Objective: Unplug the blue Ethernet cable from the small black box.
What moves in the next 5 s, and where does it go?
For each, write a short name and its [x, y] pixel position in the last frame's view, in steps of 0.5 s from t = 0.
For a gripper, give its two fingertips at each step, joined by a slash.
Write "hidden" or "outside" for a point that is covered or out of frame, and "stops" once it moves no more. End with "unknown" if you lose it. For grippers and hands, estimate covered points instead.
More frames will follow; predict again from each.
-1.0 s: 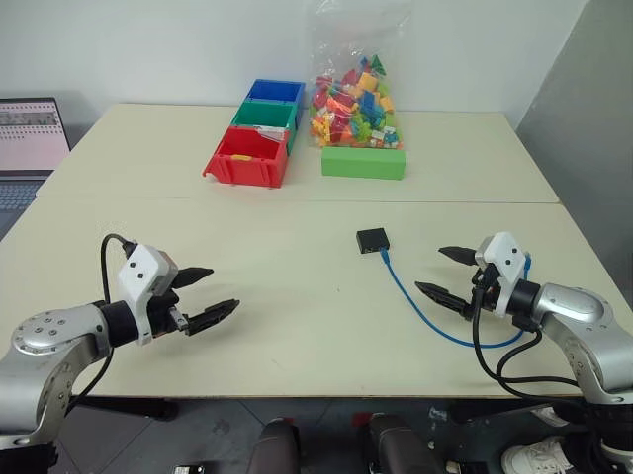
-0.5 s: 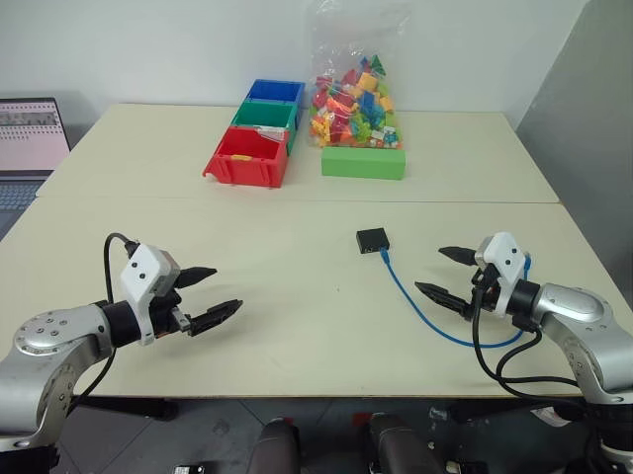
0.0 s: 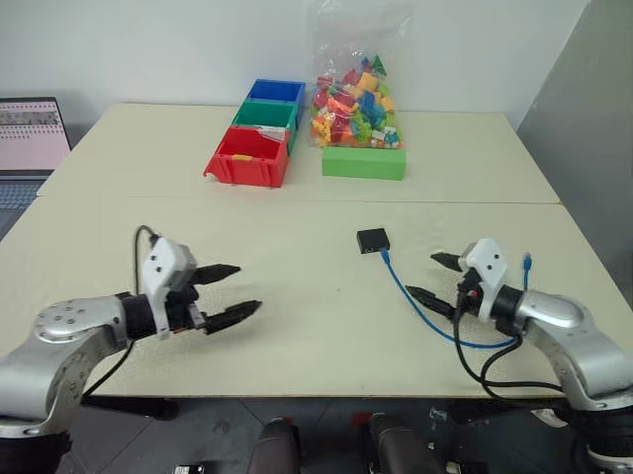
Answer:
small black box: [373, 240] [373, 240] [374, 241] [363, 248] [335, 259] [320, 266] [317, 271] [314, 276] [312, 282] [309, 283] [307, 284]
blue Ethernet cable: [460, 342] [460, 342] [463, 342] [467, 333] [463, 306] [458, 295] [454, 298] stops
left gripper: [241, 269]/[262, 302] [271, 261]/[286, 302] [274, 257]/[290, 297] [278, 251]/[294, 283] [294, 254]/[304, 275] [306, 257]/[313, 273] [308, 261]/[314, 277] [310, 266]/[315, 280] [309, 271]/[314, 285] [307, 271]/[311, 287] [306, 272]/[309, 288]
right gripper: [430, 256]/[405, 286] [405, 259]/[378, 275] [392, 255]/[378, 261] [383, 251]/[379, 256] [356, 246]/[356, 254] [344, 243]/[346, 257] [346, 242]/[347, 264] [348, 241]/[348, 271] [347, 247]/[345, 274] [338, 256]/[335, 279] [329, 266]/[325, 283]

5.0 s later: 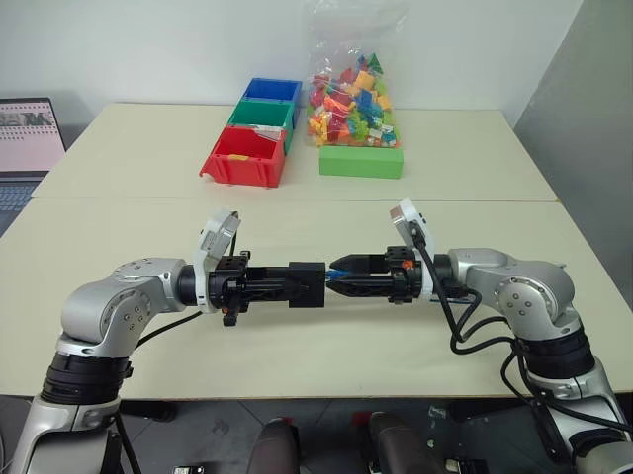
small black box: [307, 284] [307, 288] [308, 293] [302, 292] [274, 278] [251, 291] [263, 334] [265, 337] [261, 301] [245, 252] [191, 215]
blue Ethernet cable: [451, 301] [451, 300] [452, 299] [453, 299] [445, 303] [443, 310] [443, 314] [444, 309] [472, 268] [481, 260] [481, 260]
left gripper: [306, 272]/[309, 288] [306, 275]/[308, 292] [306, 279]/[307, 296] [300, 279]/[301, 296] [271, 267]/[275, 282] [249, 280]/[253, 294] [261, 322]/[264, 339] [263, 325]/[266, 343] [259, 291]/[264, 306] [243, 244]/[249, 256] [188, 208]/[196, 218]
right gripper: [329, 266]/[325, 283] [331, 272]/[327, 287] [332, 279]/[329, 291] [340, 278]/[336, 289] [351, 255]/[343, 275] [368, 291]/[366, 321] [374, 331]/[381, 356] [375, 329]/[378, 337] [394, 253]/[391, 257] [390, 227]/[382, 239] [345, 215]/[334, 243]

